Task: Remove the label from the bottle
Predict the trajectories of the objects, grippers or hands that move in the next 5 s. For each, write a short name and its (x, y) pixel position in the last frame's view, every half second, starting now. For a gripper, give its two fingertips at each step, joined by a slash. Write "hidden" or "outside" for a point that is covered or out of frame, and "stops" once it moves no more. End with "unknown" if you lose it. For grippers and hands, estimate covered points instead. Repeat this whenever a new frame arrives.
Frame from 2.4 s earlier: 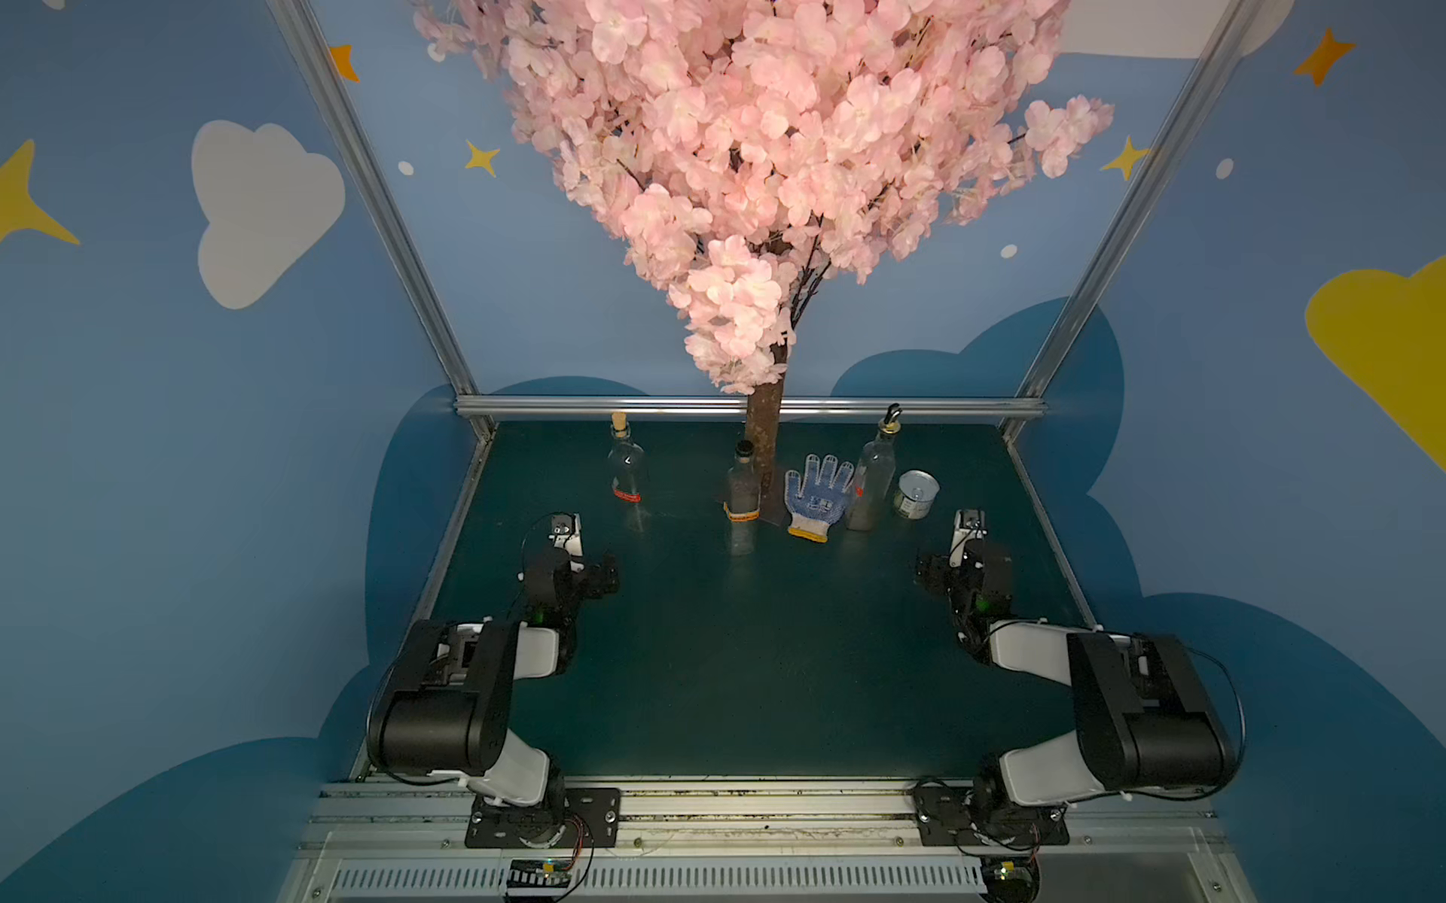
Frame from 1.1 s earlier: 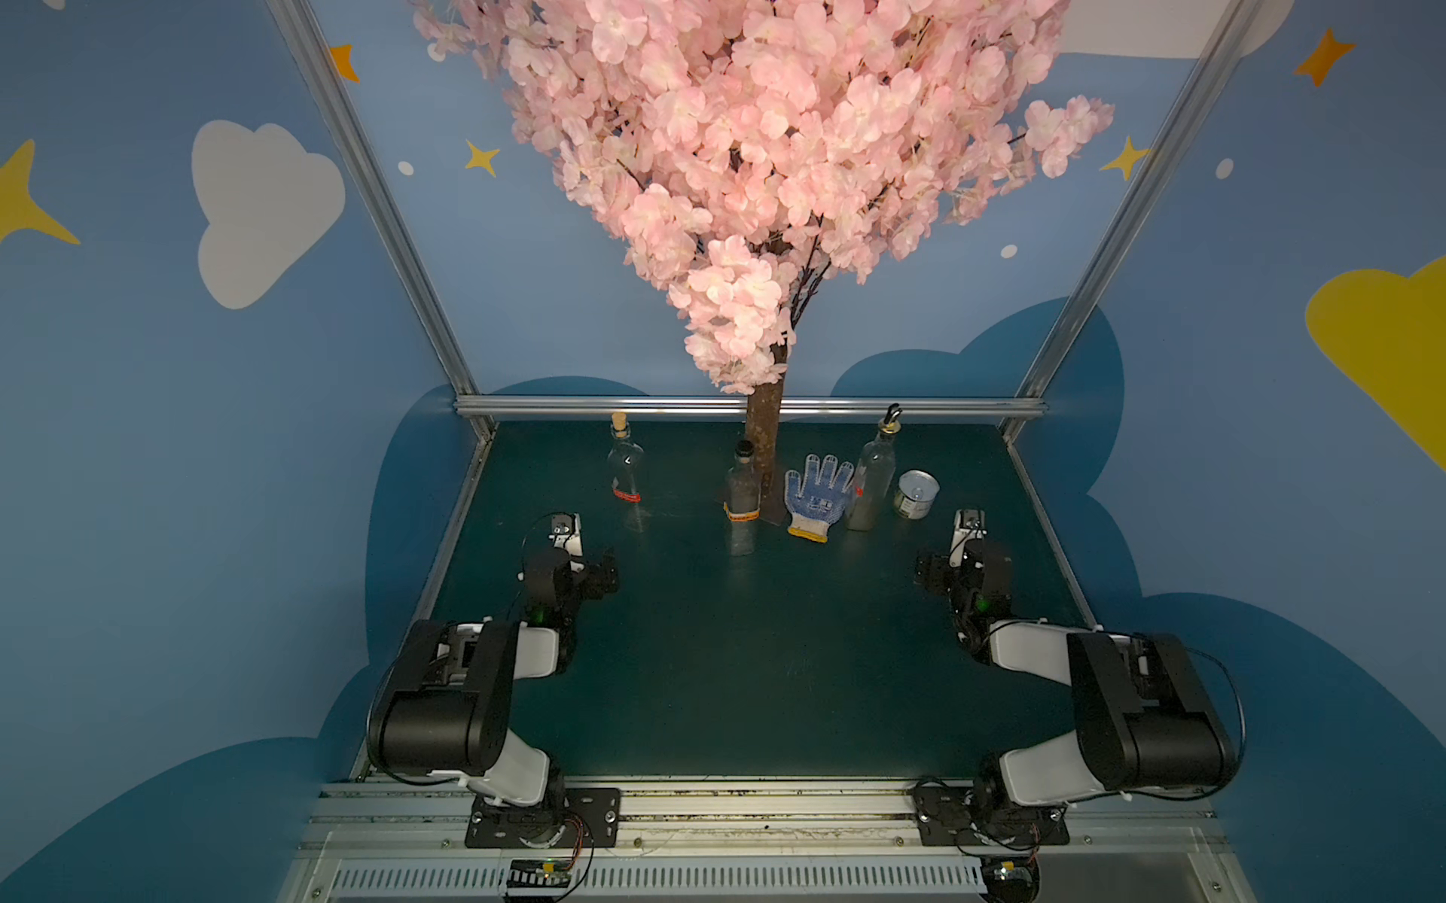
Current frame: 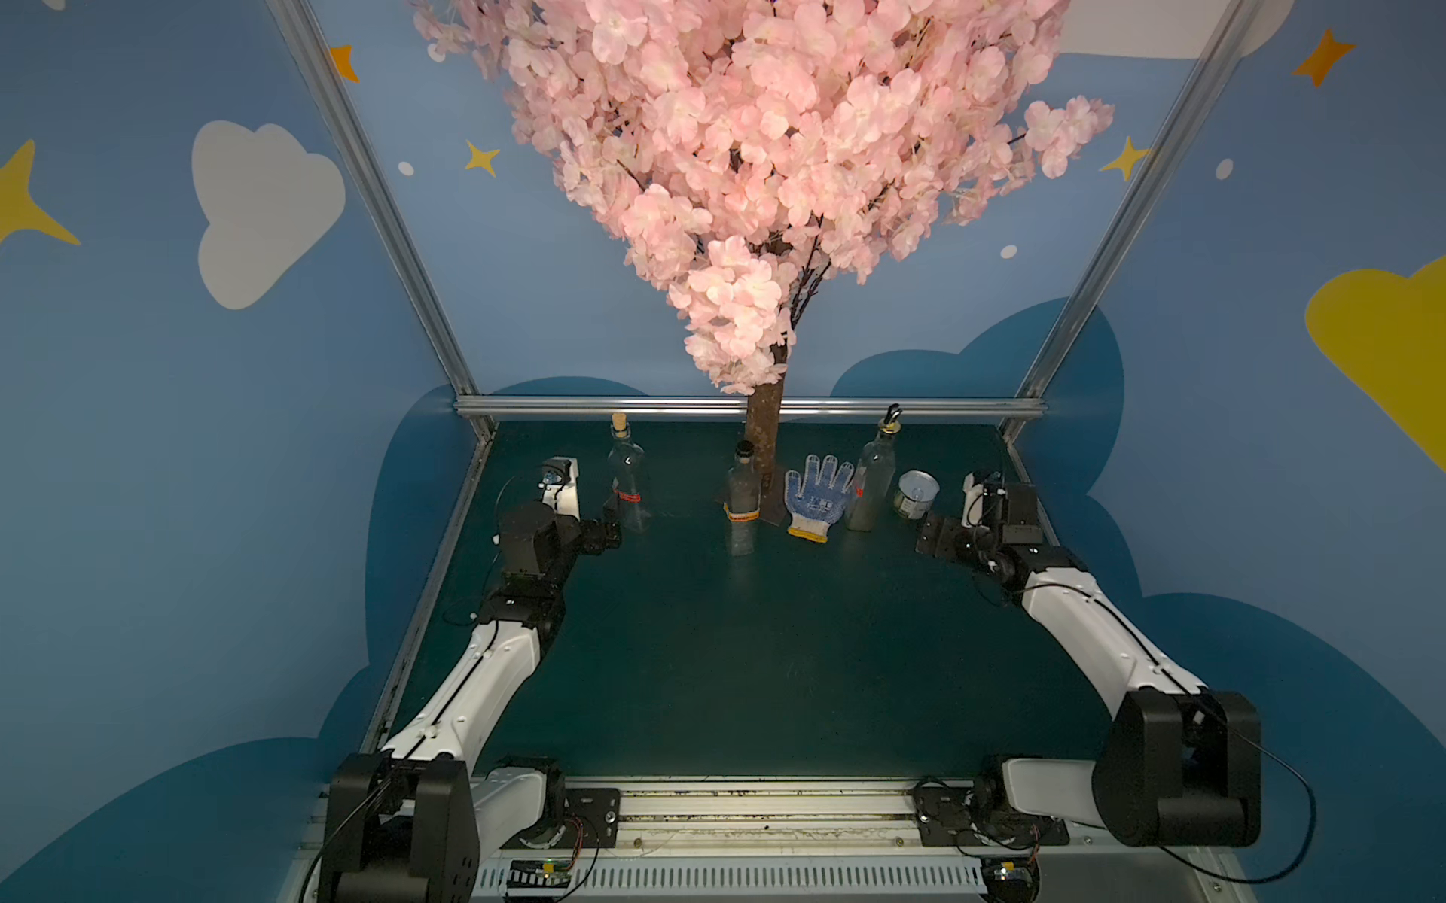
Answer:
clear glass bottle with cork: (628, 479) (628, 479) (628, 479) (628, 479) (627, 479) (625, 480) (639, 496) (673, 540) (702, 575) (715, 590) (717, 594)
red label with white backing: (626, 494) (626, 494) (626, 494) (626, 494) (625, 494) (625, 497) (639, 514) (672, 558) (691, 585) hidden (719, 614)
left gripper: (619, 542)/(617, 510) (635, 493)/(635, 454) (643, 465)/(645, 426) (639, 454)/(641, 418) (639, 456)/(635, 431) (636, 455)/(627, 439) (649, 468)/(637, 453) (684, 506)/(670, 493) (724, 544)/(703, 528) (752, 573)/(722, 549) (747, 590)/(720, 560)
right gripper: (917, 546)/(926, 517) (888, 573)/(889, 543) (877, 578)/(875, 549) (869, 580)/(866, 551) (863, 577)/(858, 551) (859, 573)/(852, 548) (843, 568)/(836, 541) (813, 588)/(804, 561) (785, 615)/(775, 589) (770, 637)/(761, 612) (767, 637)/(759, 611)

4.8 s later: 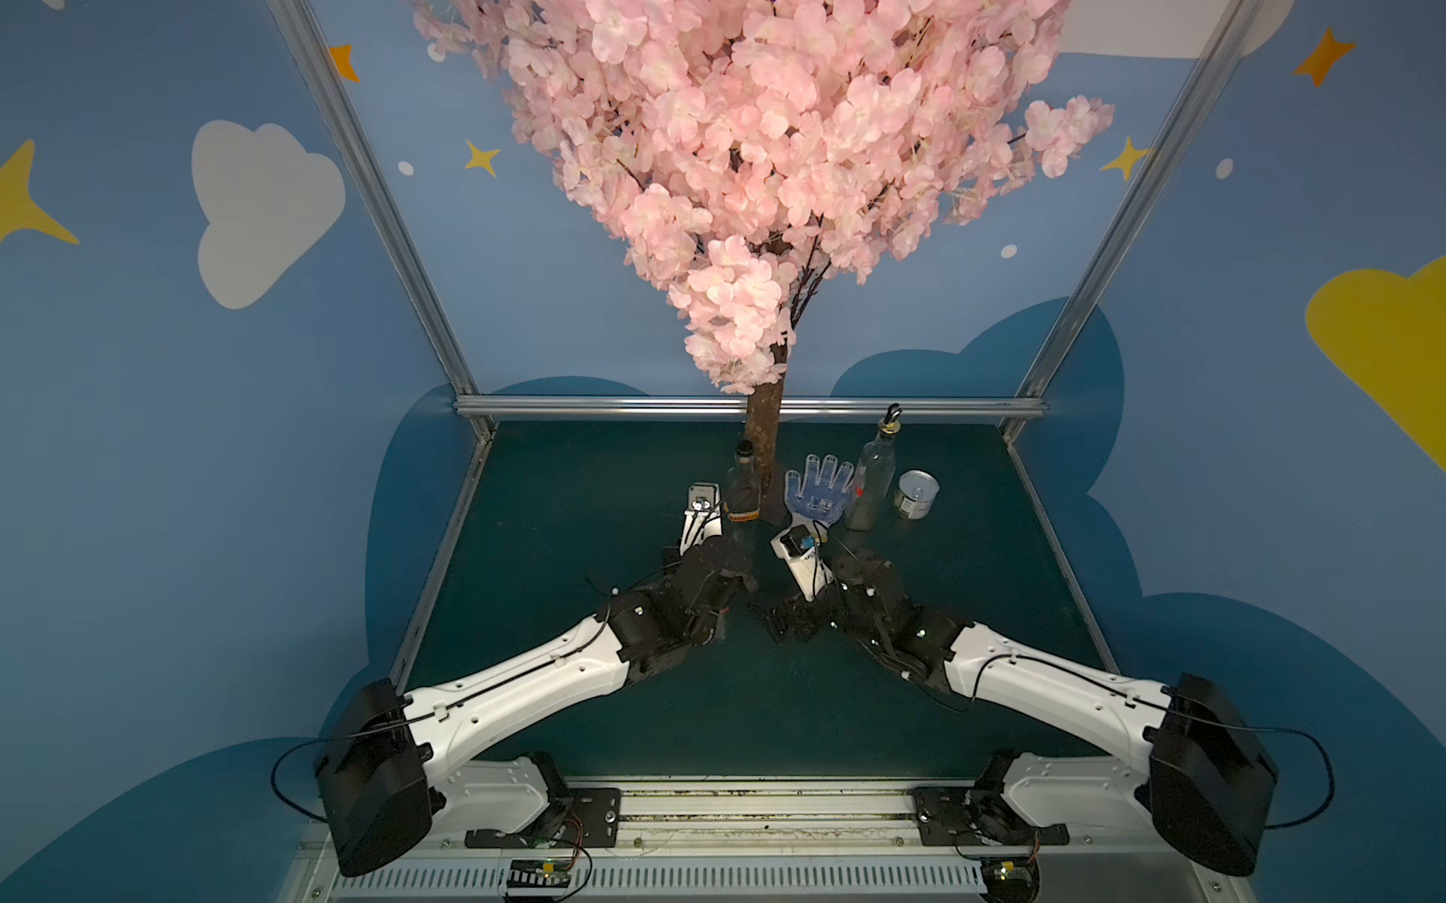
left gripper: (752, 582)/(721, 555) (742, 598)/(719, 564) (745, 595)/(721, 560) (735, 590)/(712, 549) (705, 582)/(703, 531) (706, 591)/(708, 540) (709, 595)/(711, 543) (715, 599)/(716, 550) (724, 599)/(723, 553) (732, 594)/(729, 552) (737, 586)/(733, 547)
right gripper: (768, 637)/(761, 612) (765, 636)/(755, 608) (757, 631)/(746, 596) (744, 626)/(735, 571) (725, 619)/(727, 582) (733, 619)/(733, 585) (722, 614)/(725, 573) (710, 606)/(717, 567) stops

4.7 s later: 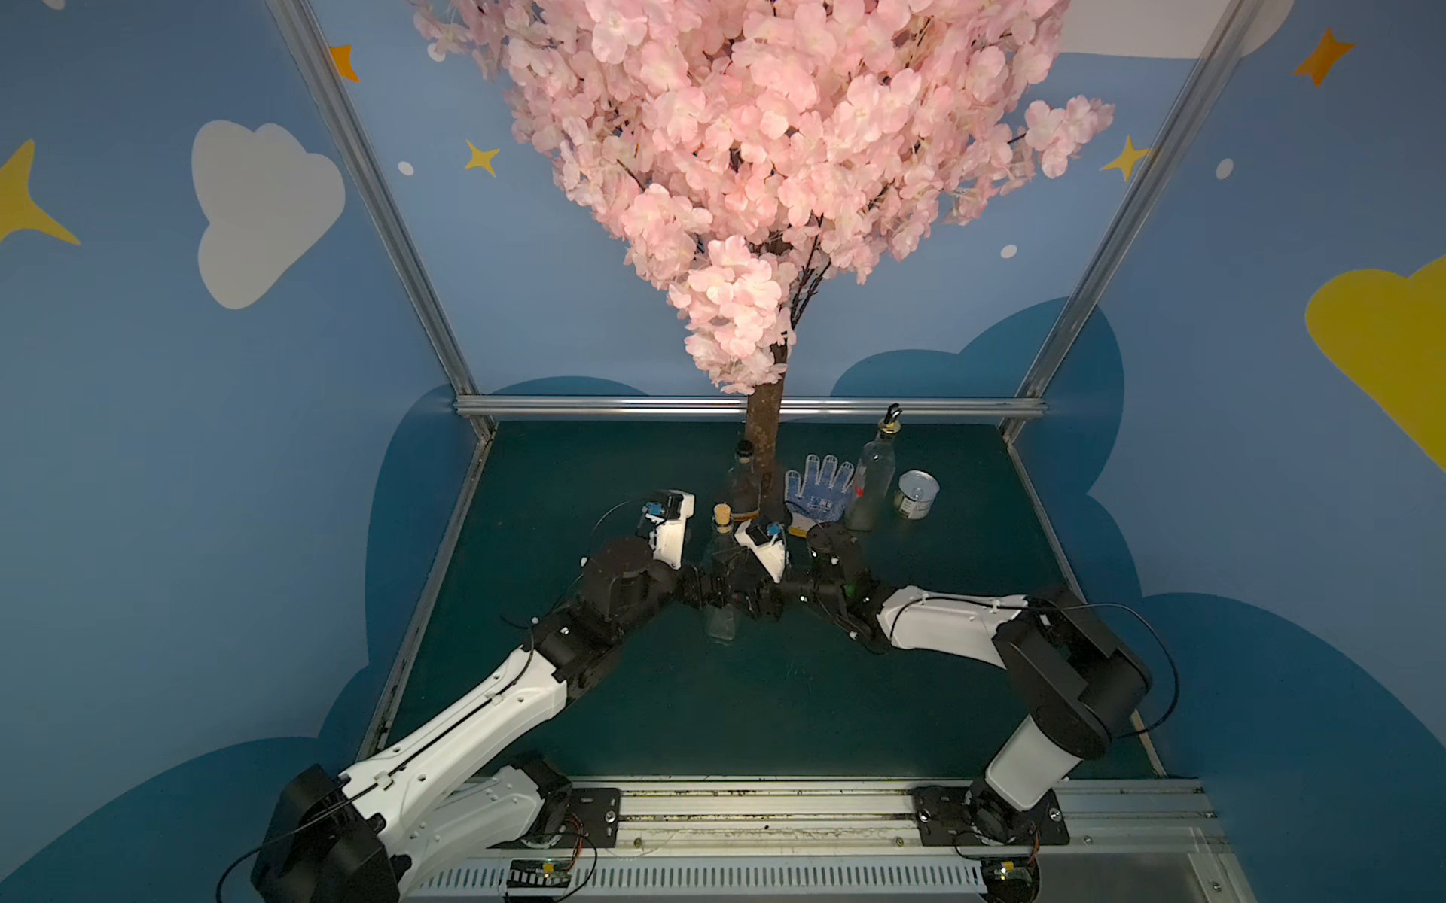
left gripper: (734, 591)/(732, 551) (739, 582)/(734, 544) (734, 576)/(731, 538) (732, 557)/(726, 528) (727, 555)/(718, 535) (711, 561)/(702, 545) (685, 563)/(684, 545) (667, 558)/(669, 543) (658, 562)/(662, 547) (651, 564)/(655, 550) (664, 558)/(669, 523)
right gripper: (707, 598)/(716, 571) (709, 596)/(719, 571) (709, 597)/(719, 572) (709, 602)/(719, 577) (709, 605)/(719, 580) (709, 609)/(719, 584) (714, 619)/(725, 596) (722, 646)/(733, 619) stops

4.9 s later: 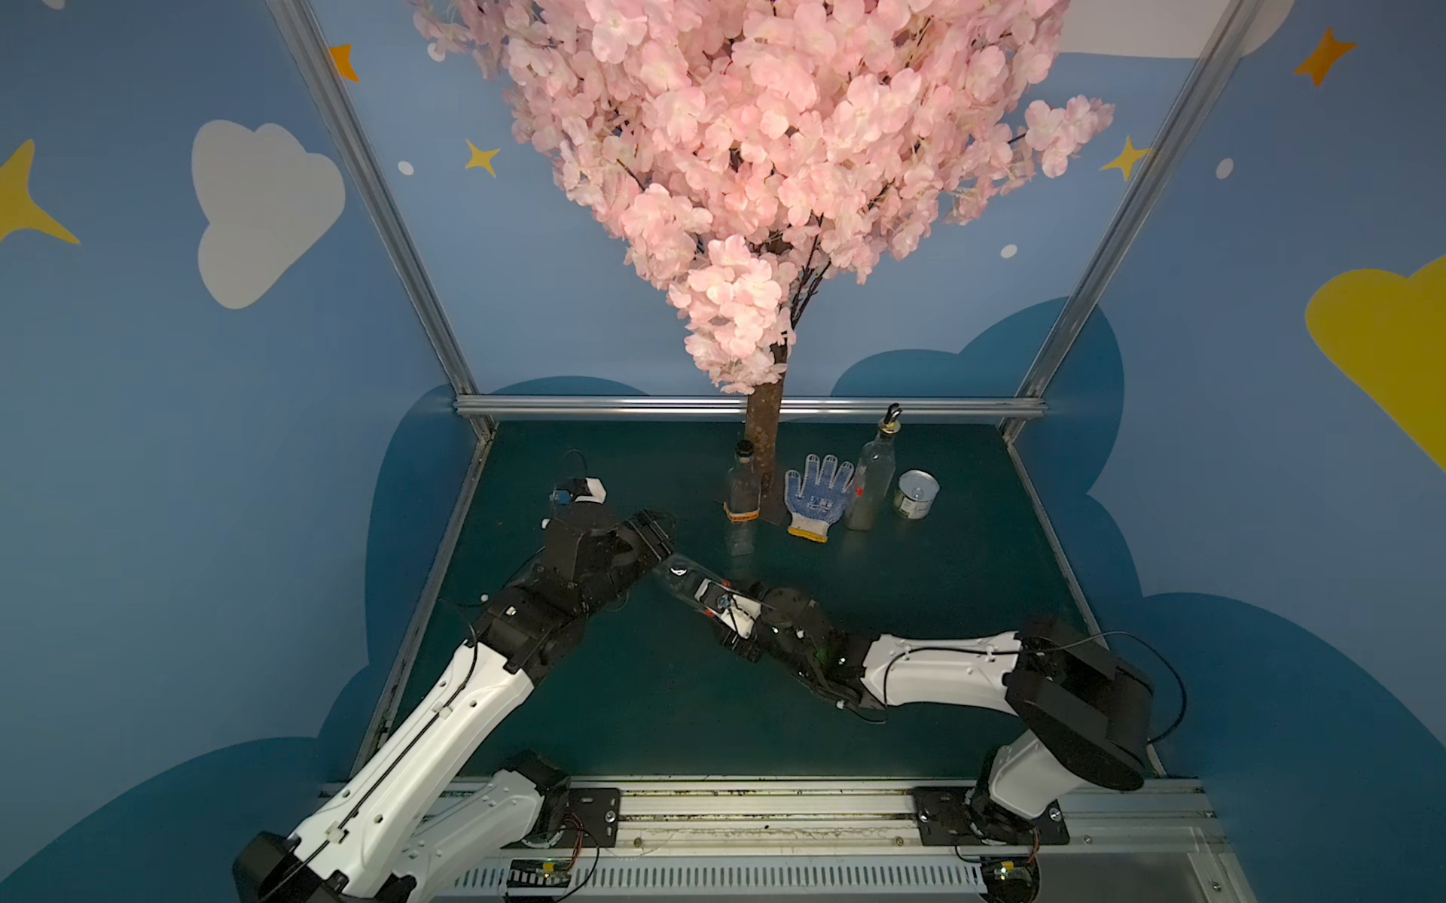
clear glass bottle with cork: (700, 589) (719, 589) (719, 594) (720, 599) (721, 603) (711, 605) (701, 615) (695, 623) (690, 628) stops
red label with white backing: hidden (734, 607) (736, 610) (738, 612) (739, 614) (727, 612) (714, 616) (704, 617) stops
left gripper: (662, 558)/(664, 524) (678, 560)/(696, 519) (680, 559)/(701, 521) (683, 558)/(706, 523) (685, 558)/(709, 524) (677, 558)/(696, 528) (673, 574)/(685, 552) (671, 585)/(680, 568) (669, 591)/(678, 575) stops
right gripper: (716, 637)/(727, 610) (734, 639)/(743, 616) (731, 644)/(743, 621) (728, 649)/(742, 626) (724, 652)/(740, 628) (719, 645)/(731, 606) (723, 636)/(734, 607) (721, 631)/(729, 612) (717, 638)/(719, 620) (715, 648)/(711, 628) (709, 649)/(704, 629)

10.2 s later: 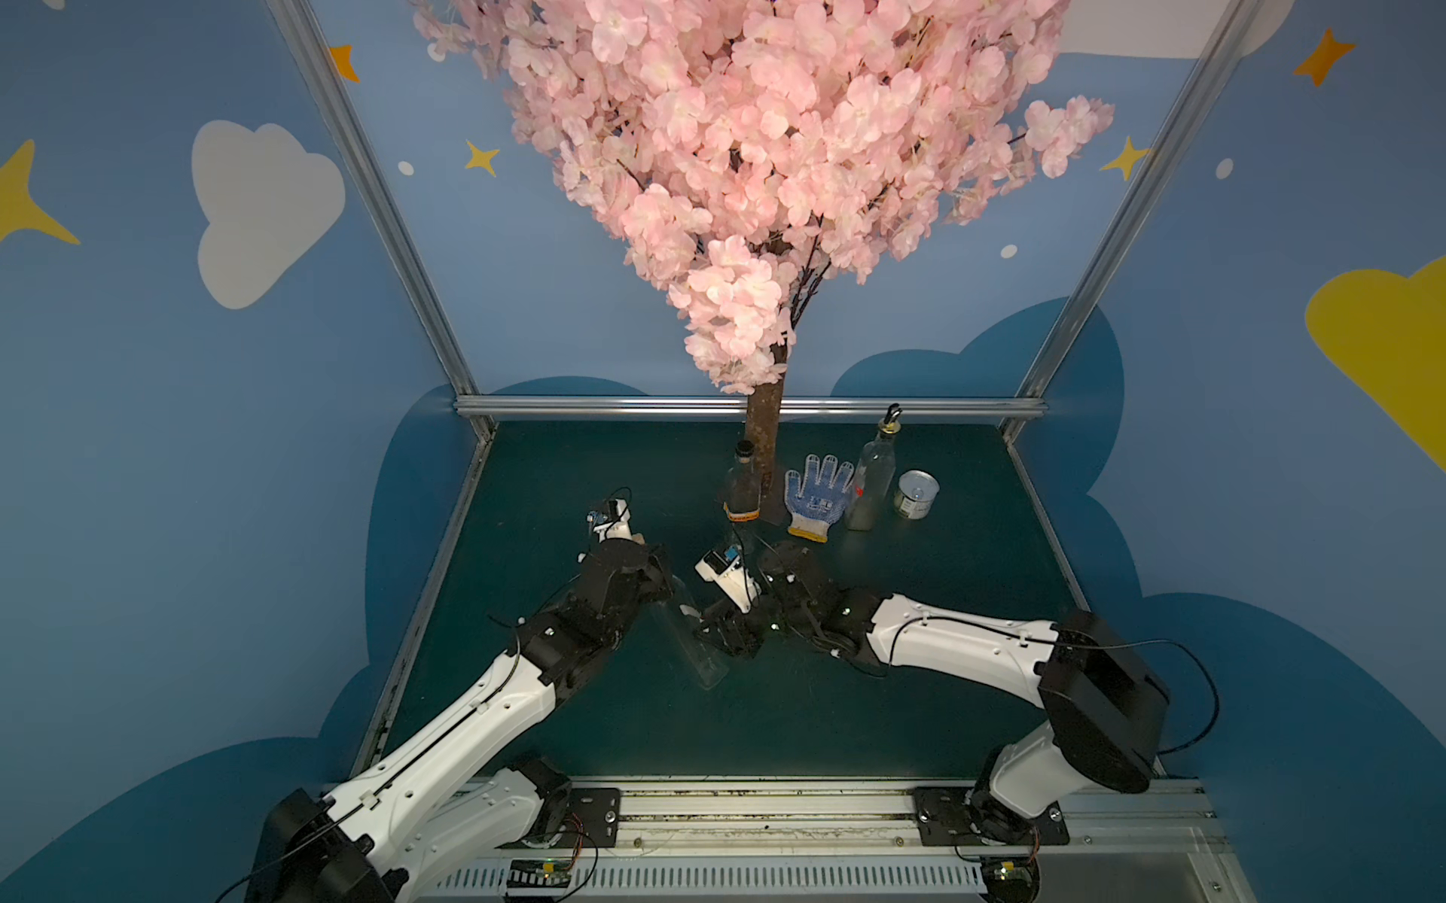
right gripper: (698, 637)/(705, 612) (698, 629)/(703, 612) (698, 624)/(702, 615) (699, 624)/(701, 617) (702, 625)/(704, 618) (703, 625)/(705, 619) (703, 625)/(706, 619) (707, 624)/(709, 617) (712, 621)/(715, 614) stops

